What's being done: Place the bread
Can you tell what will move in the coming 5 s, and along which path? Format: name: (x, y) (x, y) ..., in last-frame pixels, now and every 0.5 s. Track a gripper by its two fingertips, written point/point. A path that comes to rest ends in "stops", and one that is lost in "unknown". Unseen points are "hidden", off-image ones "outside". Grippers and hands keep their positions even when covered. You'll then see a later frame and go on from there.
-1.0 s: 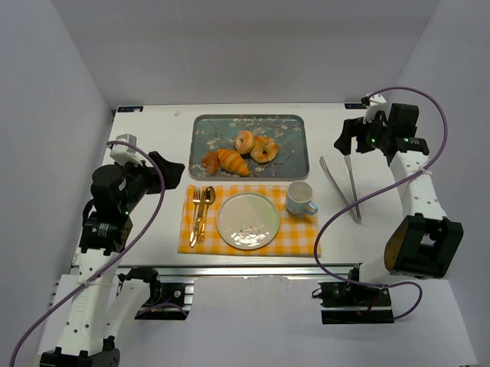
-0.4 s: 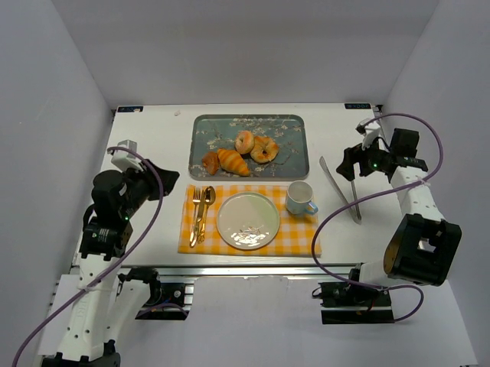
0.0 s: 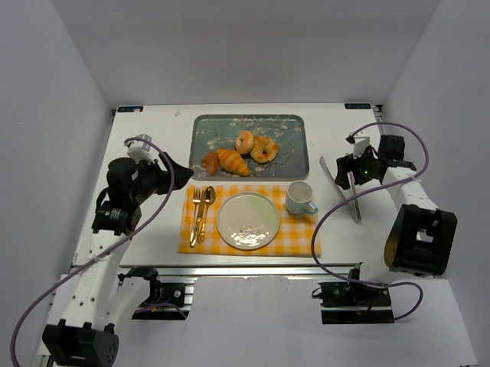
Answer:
metal tongs: (345, 188) (345, 188) (345, 188) (342, 167) (305, 140) (272, 145) (253, 158) (249, 165) (252, 166) (259, 168) (259, 168)
robot's left gripper: (176, 173)/(192, 170) (181, 171)/(196, 168) (179, 172)/(194, 170) (176, 175)/(192, 173) (174, 178)/(190, 176) (170, 183)/(186, 181) stops
robot's right gripper: (336, 181)/(355, 172) (337, 198)/(357, 190) (340, 201)/(357, 196) (346, 191)/(347, 190) (307, 142)/(313, 138) (282, 147)/(288, 141) (261, 169)/(267, 160) (260, 174)/(267, 163) (261, 176)/(268, 163) (264, 174)/(267, 167) (265, 172)/(267, 168)

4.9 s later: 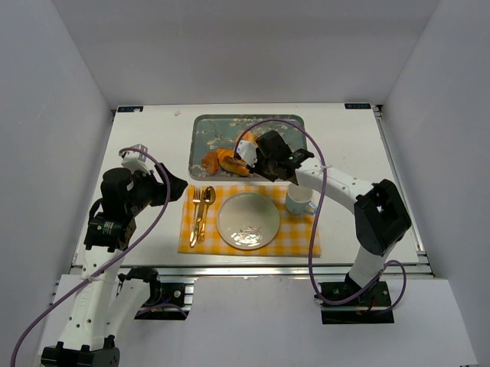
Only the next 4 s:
metal tongs: (260, 169) (259, 163) (271, 198) (274, 210) (279, 200) (290, 169) (321, 162) (342, 184) (343, 184)
striped croissant: (233, 161) (227, 157) (235, 200) (241, 215) stops
robot's right gripper: (264, 173)/(267, 168) (266, 166)/(269, 161) (280, 203)/(282, 198) (285, 217)/(286, 208) (284, 216)/(286, 204) (295, 179)/(298, 173) (344, 163)/(349, 162) (338, 195)/(355, 195) (341, 178)/(364, 173)

